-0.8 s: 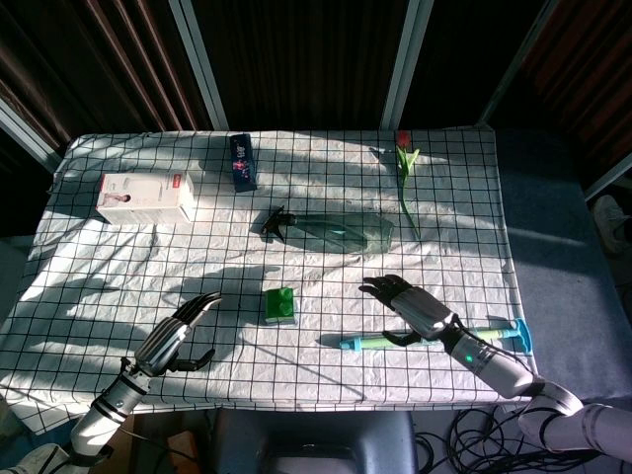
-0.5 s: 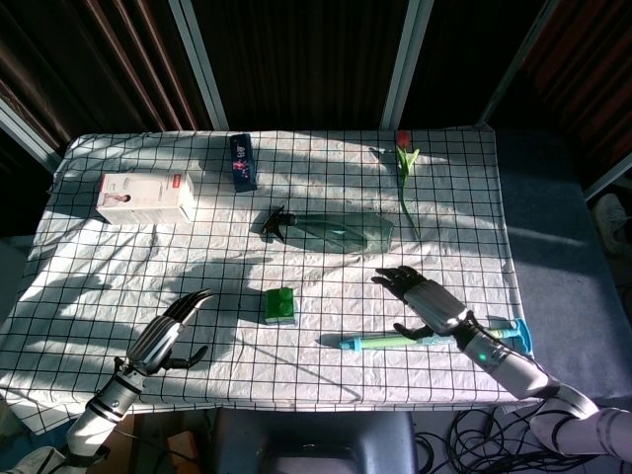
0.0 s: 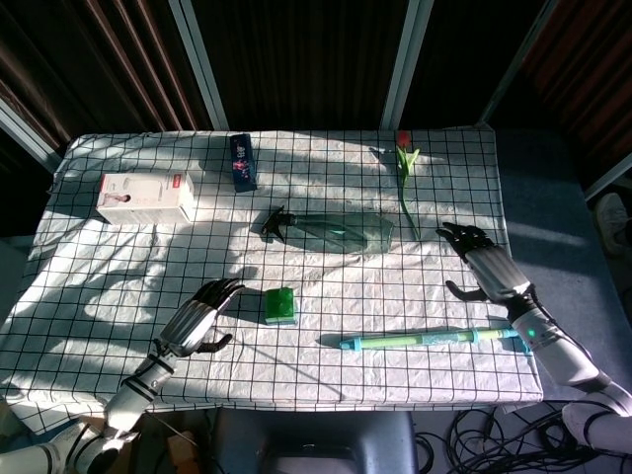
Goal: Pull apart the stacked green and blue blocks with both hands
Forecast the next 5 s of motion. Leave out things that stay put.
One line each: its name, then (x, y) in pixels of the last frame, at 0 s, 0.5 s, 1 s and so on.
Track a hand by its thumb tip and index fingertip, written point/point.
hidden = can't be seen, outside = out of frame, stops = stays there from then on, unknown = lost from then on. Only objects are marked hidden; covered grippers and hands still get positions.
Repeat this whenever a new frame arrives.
green toy block: (279, 304) (279, 304) (281, 305) (286, 310) (284, 312) (269, 295) (263, 281) (268, 279) (274, 282) (273, 280) (270, 278)
blue toy block: (281, 311) (281, 311) (282, 312) hidden hidden (280, 295) (278, 284) (284, 282) (290, 285) stops
left robot hand: (231, 336)/(244, 286) (261, 331)/(278, 282) (282, 327)/(299, 279) (294, 328)/(305, 297) (295, 326)/(300, 308) (282, 306)/(282, 286) (276, 291)/(272, 272) (280, 289)/(275, 269) (286, 293)/(281, 273) (285, 291)/(281, 272) (282, 288)/(278, 268)
right robot hand: (446, 281)/(436, 230) (460, 264)/(455, 213) (467, 257)/(464, 206) (473, 258)/(470, 208) (476, 258)/(473, 208) (433, 255)/(432, 203) (361, 282)/(345, 220) (318, 291)/(300, 225) (300, 294)/(286, 241) (294, 296)/(283, 255) (296, 293)/(289, 258)

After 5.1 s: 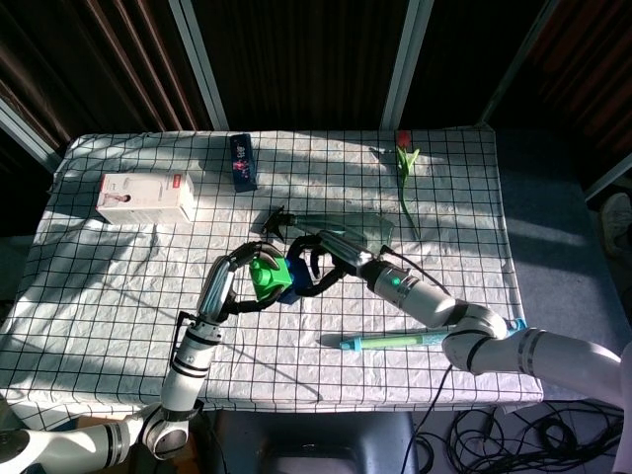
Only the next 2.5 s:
green toy block: (270, 277) (246, 275) (200, 283) (181, 295) stops
blue toy block: (293, 280) (326, 278) (362, 291) (379, 281) (373, 287) (373, 287)
left robot hand: (281, 287)/(278, 268) (259, 284)/(255, 266) (215, 290)/(211, 273) (195, 302)/(193, 268) (179, 308)/(168, 254) (51, 351)/(28, 297)
right robot hand: (297, 292)/(290, 259) (334, 289)/(329, 259) (366, 301)/(362, 279) (389, 294)/(375, 252) (413, 287)/(399, 232) (542, 323)/(552, 262)

